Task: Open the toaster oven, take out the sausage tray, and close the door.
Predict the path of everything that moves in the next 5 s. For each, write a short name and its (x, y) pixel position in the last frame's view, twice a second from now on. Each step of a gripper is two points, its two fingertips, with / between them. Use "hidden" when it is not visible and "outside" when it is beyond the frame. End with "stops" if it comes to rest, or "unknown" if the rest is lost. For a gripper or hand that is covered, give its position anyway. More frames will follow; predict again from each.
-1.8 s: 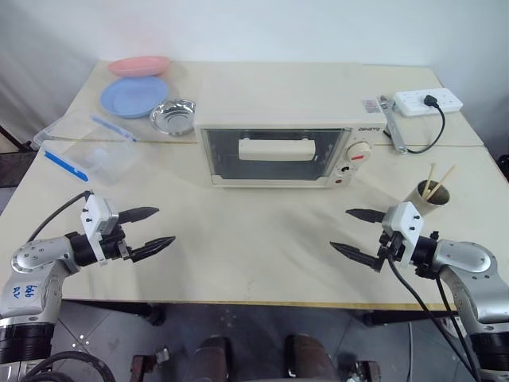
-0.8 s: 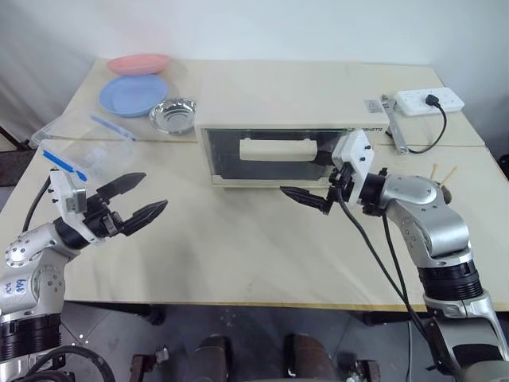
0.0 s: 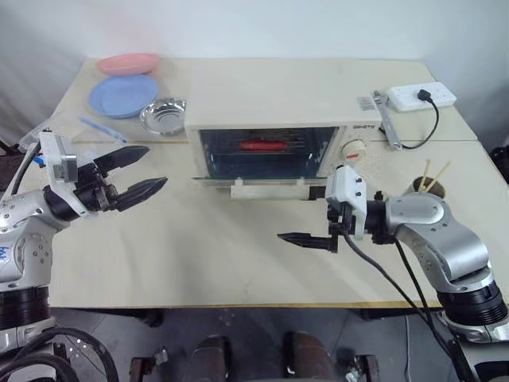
glass oven door with white handle: (266, 184) (268, 187) (274, 189) (275, 203) (273, 209) (270, 211) stops
ridged metal baking tray: (264, 138) (265, 138) (271, 137) (272, 137) (269, 137) (266, 136) (262, 136) (262, 138) (261, 146) (264, 157) (269, 170)
red sausage: (263, 146) (264, 145) (270, 144) (271, 144) (268, 144) (265, 143) (261, 142) (262, 144) (262, 156) (266, 171) (271, 187)
left gripper: (150, 149)/(168, 178) (187, 159)/(191, 167) (215, 172)/(217, 176) (226, 200)/(227, 203) (216, 193)/(225, 203) (202, 176)/(220, 194) (188, 159)/(216, 186) (196, 151)/(222, 178) (198, 145)/(224, 172) stops
right gripper: (289, 192)/(277, 235) (289, 198)/(276, 239) (306, 211)/(296, 250) (330, 209)/(325, 254) (320, 188)/(317, 224) (302, 163)/(301, 185) (284, 138)/(284, 146) (285, 145)/(285, 149) (289, 155)/(289, 159) (294, 169)/(294, 173) (301, 184)/(301, 187)

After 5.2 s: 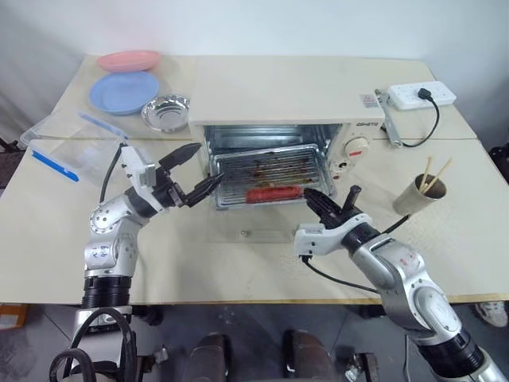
glass oven door with white handle: (270, 213) (270, 213) (270, 214) (270, 214) (268, 214) (269, 214) (271, 215) (268, 215) (266, 216) (265, 209) (265, 187)
ridged metal baking tray: (272, 177) (254, 197) (241, 205) (239, 205) (241, 211) (241, 216) (239, 226) (211, 226) (158, 247) (121, 255) (136, 262)
red sausage: (274, 194) (262, 216) (254, 222) (254, 222) (256, 227) (257, 232) (256, 240) (235, 235) (192, 251) (154, 251) (174, 257)
left gripper: (201, 144)/(224, 174) (190, 169)/(210, 192) (213, 210)/(208, 218) (202, 205)/(198, 213) (205, 217)/(203, 221) (207, 226)/(205, 230) (208, 236)/(205, 240) (185, 241)/(183, 246) (140, 271)/(139, 276) (107, 283)/(107, 288) (119, 285)/(119, 290)
right gripper: (304, 189)/(305, 193) (293, 205)/(294, 208) (285, 206)/(286, 211) (285, 205)/(286, 209) (286, 205)/(288, 216) (290, 202)/(289, 229) (300, 203)/(289, 245) (336, 227)/(334, 247) (337, 238)/(337, 240) (319, 223)/(319, 226) (319, 209)/(319, 219)

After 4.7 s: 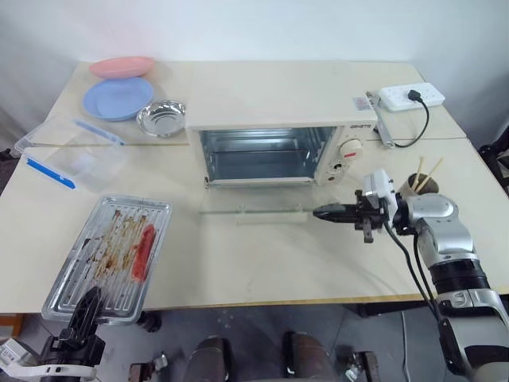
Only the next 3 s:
glass oven door with white handle: (266, 199) (265, 178) (265, 158) (271, 155) (275, 154) (274, 154) (266, 154)
ridged metal baking tray: (110, 258) (154, 265) (198, 273) (230, 247) (255, 236) (260, 238) (254, 237)
red sausage: (143, 252) (195, 260) (247, 268) (268, 255) (286, 250) (290, 255) (284, 255)
left gripper: (97, 286)/(98, 291) (134, 285)/(134, 289) (172, 283)/(169, 287) (200, 250)/(198, 254) (223, 231)/(221, 235) (225, 224)/(222, 229) (215, 213)/(211, 222)
right gripper: (313, 211)/(313, 214) (323, 209)/(324, 222) (332, 206)/(336, 231) (348, 209)/(354, 246) (354, 213)/(361, 252) (352, 213)/(357, 252) (349, 213)/(355, 251)

